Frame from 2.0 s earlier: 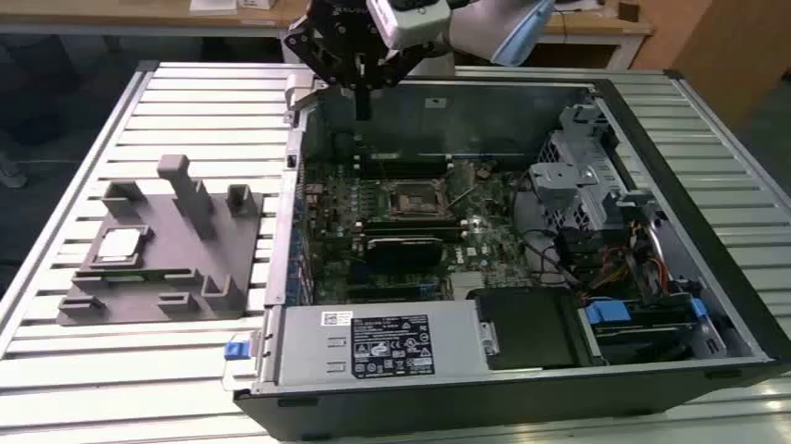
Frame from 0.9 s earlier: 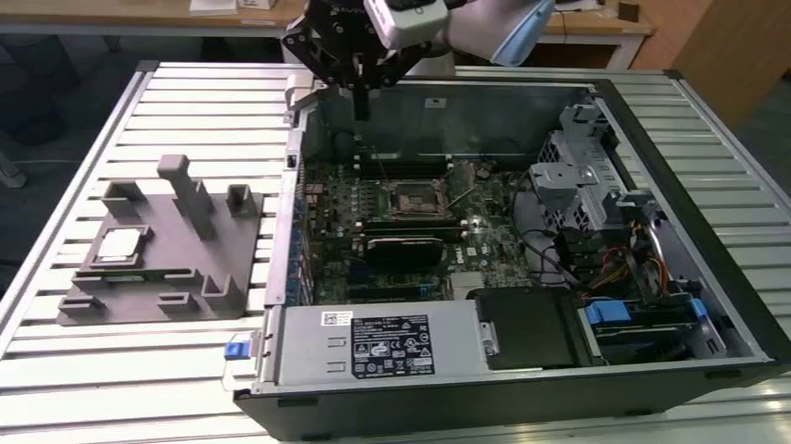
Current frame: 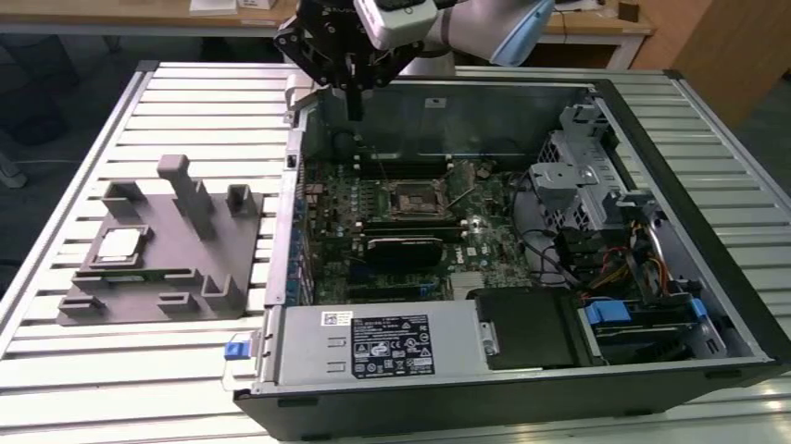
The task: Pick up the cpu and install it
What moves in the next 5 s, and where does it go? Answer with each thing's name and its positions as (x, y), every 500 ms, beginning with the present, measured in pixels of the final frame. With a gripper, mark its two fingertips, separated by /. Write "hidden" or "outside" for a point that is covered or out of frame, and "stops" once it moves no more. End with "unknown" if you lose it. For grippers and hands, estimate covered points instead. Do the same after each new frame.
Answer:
gripper: (356, 126)/(356, 126) (353, 127)/(353, 127) (351, 127)/(351, 127) (349, 127)/(349, 127) (348, 128)/(347, 127) (346, 128)/(345, 128) (344, 128)/(344, 128) (342, 129)/(342, 129) (340, 129)/(340, 129) (337, 130)/(336, 129) (332, 130)/(332, 130)

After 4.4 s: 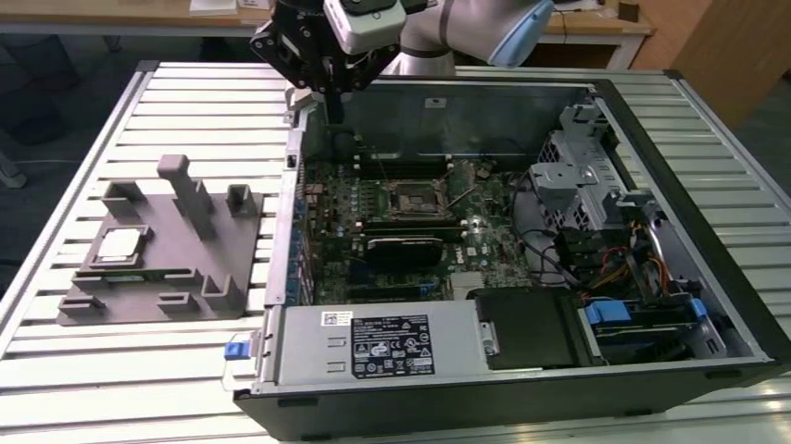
gripper: (337, 129)/(337, 129) (333, 130)/(333, 130) (330, 131)/(329, 131) (327, 131)/(326, 131) (324, 132)/(323, 132) (321, 133)/(321, 132) (318, 133)/(317, 133) (314, 134)/(313, 134) (310, 134)/(310, 134) (305, 135)/(305, 135) (300, 136)/(300, 136)

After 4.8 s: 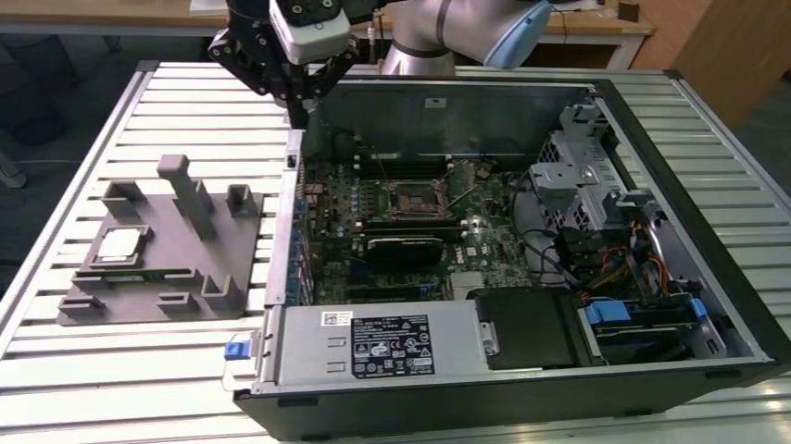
gripper: (303, 135)/(302, 135) (296, 136)/(296, 136) (289, 137)/(288, 137) (284, 138)/(283, 138) (279, 138)/(278, 138) (274, 139)/(274, 139) (270, 140)/(270, 140) (267, 140)/(266, 140) (263, 141)/(262, 141) (258, 142)/(258, 142) (254, 143)/(253, 143)

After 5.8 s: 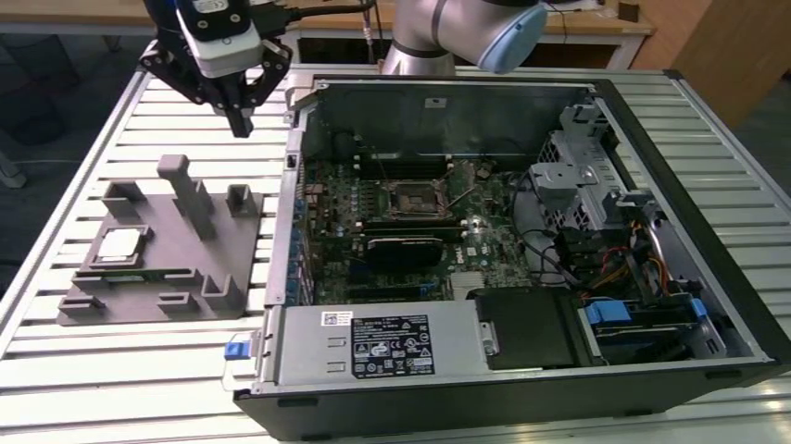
gripper: (247, 144)/(247, 144) (244, 144)/(243, 144) (240, 145)/(239, 145) (234, 146)/(234, 146) (228, 147)/(227, 147) (221, 148)/(220, 148) (216, 149)/(216, 148) (212, 149)/(211, 149) (208, 150)/(207, 150) (204, 151)/(203, 151) (199, 151)/(198, 151)

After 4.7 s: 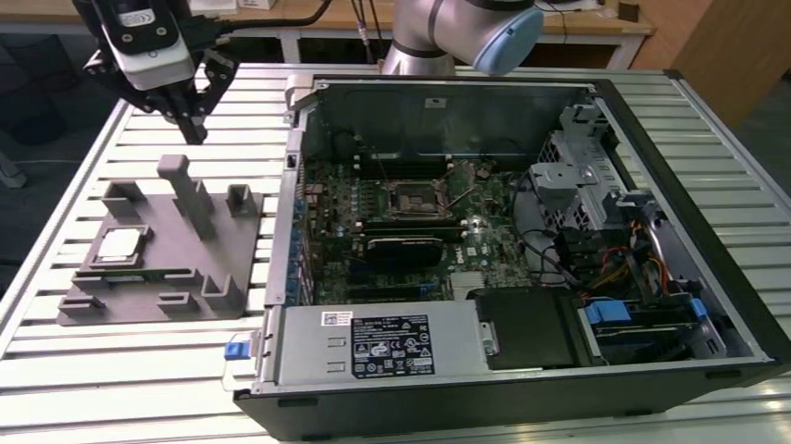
gripper: (202, 151)/(201, 151) (197, 152)/(196, 152) (192, 153)/(192, 153) (184, 154)/(184, 154) (175, 155)/(174, 155) (168, 156)/(167, 156) (162, 157)/(161, 157) (155, 158)/(155, 158) (149, 158)/(148, 158) (140, 159)/(139, 159) (133, 160)/(132, 160)

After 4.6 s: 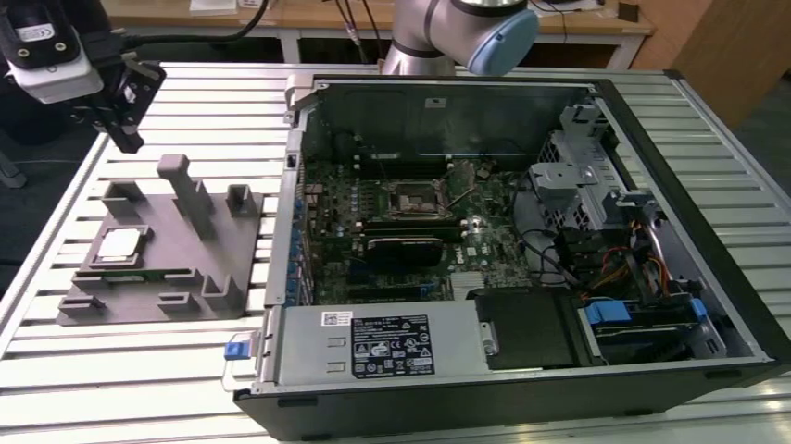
gripper: (139, 160)/(138, 160) (131, 160)/(131, 160) (125, 161)/(124, 161) (115, 162)/(115, 162) (101, 163)/(101, 163) (91, 163)/(90, 163) (84, 164)/(84, 164) (78, 165)/(78, 165) (73, 166)/(72, 166) (68, 166)/(67, 166) (66, 167)/(65, 167)

